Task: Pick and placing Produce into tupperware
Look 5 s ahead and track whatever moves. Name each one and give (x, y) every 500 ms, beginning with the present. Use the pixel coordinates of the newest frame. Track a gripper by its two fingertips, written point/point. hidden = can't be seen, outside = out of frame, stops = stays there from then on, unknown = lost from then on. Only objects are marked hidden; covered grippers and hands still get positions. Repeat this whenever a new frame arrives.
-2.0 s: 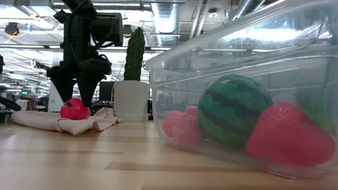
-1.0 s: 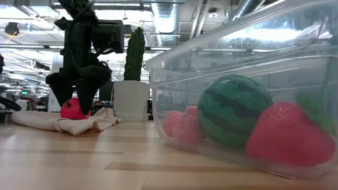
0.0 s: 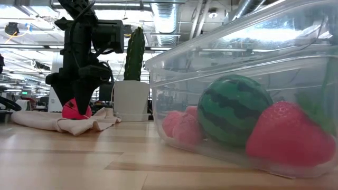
red tomato: (77, 111) (79, 109) (114, 87) (142, 66) (170, 45) (191, 35) (186, 70) (183, 91) stops
small striped watermelon: (236, 111) (236, 111) (236, 111) (236, 111) (236, 111) (237, 112) (242, 112) (245, 113) stops
robot's left gripper: (69, 113)/(80, 114) (71, 112)/(82, 112) (107, 94)/(120, 86) (152, 43)/(163, 13) (175, 50)/(187, 9) (193, 44)/outside (199, 33)/outside (152, 46)/(158, 22) (95, 54)/(104, 54) (63, 86)/(70, 92) (67, 107)/(74, 109)

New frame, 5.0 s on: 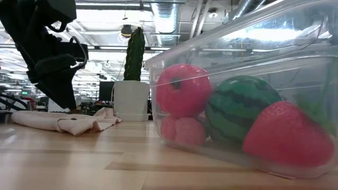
small dark berry: (73, 120) (73, 120) (73, 120) (73, 120) hidden hidden hidden (95, 113) (130, 81) (175, 42) hidden
robot's left gripper: (67, 107)/(74, 109) (75, 115)/(84, 113) (72, 117)/(80, 116) (71, 118)/(78, 117) (74, 122)/(80, 120) (76, 121)/(81, 120) (78, 122)/(81, 121) (90, 116)/(91, 115) (127, 69)/(128, 66) (157, 42)/(158, 37) (215, 41)/(216, 33)

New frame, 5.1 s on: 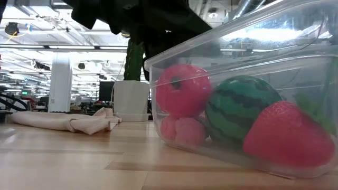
robot's left gripper: (214, 49)/(216, 39) (211, 13)/outside outside outside (83, 10)/outside (80, 12)/outside (82, 32)/(71, 18) (83, 37)/(72, 24) (82, 42)/(71, 30) (82, 44)/(71, 32) (81, 46)/(70, 34)
robot's right gripper: outside/(311, 20) outside/(311, 20) outside/(310, 19) outside/(287, 4) outside (233, 14)/(253, 19) (184, 44)/(191, 51) (184, 75)/(192, 81) (173, 95)/(179, 100) (170, 114)/(176, 116) (170, 115)/(176, 117)

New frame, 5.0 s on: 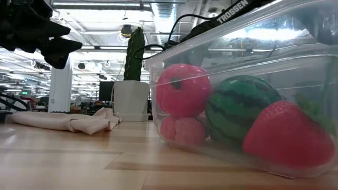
robot's left gripper: (81, 46)/(70, 34) (81, 46)/(70, 34) (81, 46)/(70, 34) (81, 48)/(70, 36) (80, 48)/(69, 37) (80, 48)/(69, 37) (80, 50)/(69, 39) (80, 51)/(70, 39) (80, 52)/(70, 40) (87, 44)/(82, 32) (101, 58)/(103, 50)
robot's right gripper: (170, 115)/(176, 117) (167, 114)/(173, 116) (167, 117)/(174, 118) (168, 118)/(174, 118) (169, 121)/(175, 119) (170, 121)/(175, 119) (173, 121)/(174, 121) (156, 112)/(157, 112) (130, 58)/(133, 60) outside outside

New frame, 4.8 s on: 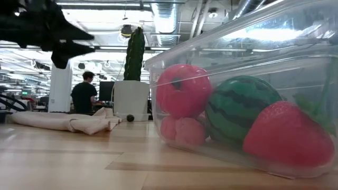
beige cloth: (68, 121) (68, 121) (68, 121) (68, 121) (68, 122) (69, 122) (69, 122) (72, 123) (68, 124) (59, 124) (57, 124)
round blackberry: (130, 118) (130, 118) (130, 118) (130, 118) (131, 118) (131, 118) (131, 118) (135, 118) (141, 119) stops
robot's left gripper: (95, 49)/(94, 39) (112, 74)/(117, 69) (130, 96)/(138, 96) (118, 108)/(127, 110) (115, 111)/(123, 112) (118, 120)/(126, 121) (121, 121)/(128, 122) (126, 120)/(126, 120) (141, 119)/(141, 119) (128, 130)/(128, 130) (119, 130)/(121, 133)

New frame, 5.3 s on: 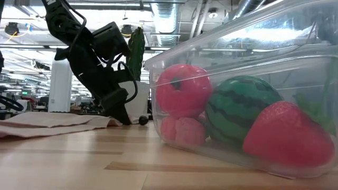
round blackberry: (143, 120) (143, 120) (143, 120) (143, 120) (145, 120) (173, 70) (203, 15) hidden hidden hidden hidden
robot's left gripper: (114, 130)/(117, 135) (125, 105)/(127, 108) (133, 115)/(134, 118) (137, 119)/(138, 122) (138, 123)/(139, 123) (163, 103)/(163, 103) (196, 22)/(196, 22) (218, 43)/(218, 35) outside (115, 6)/outside (82, 18)/(73, 10)

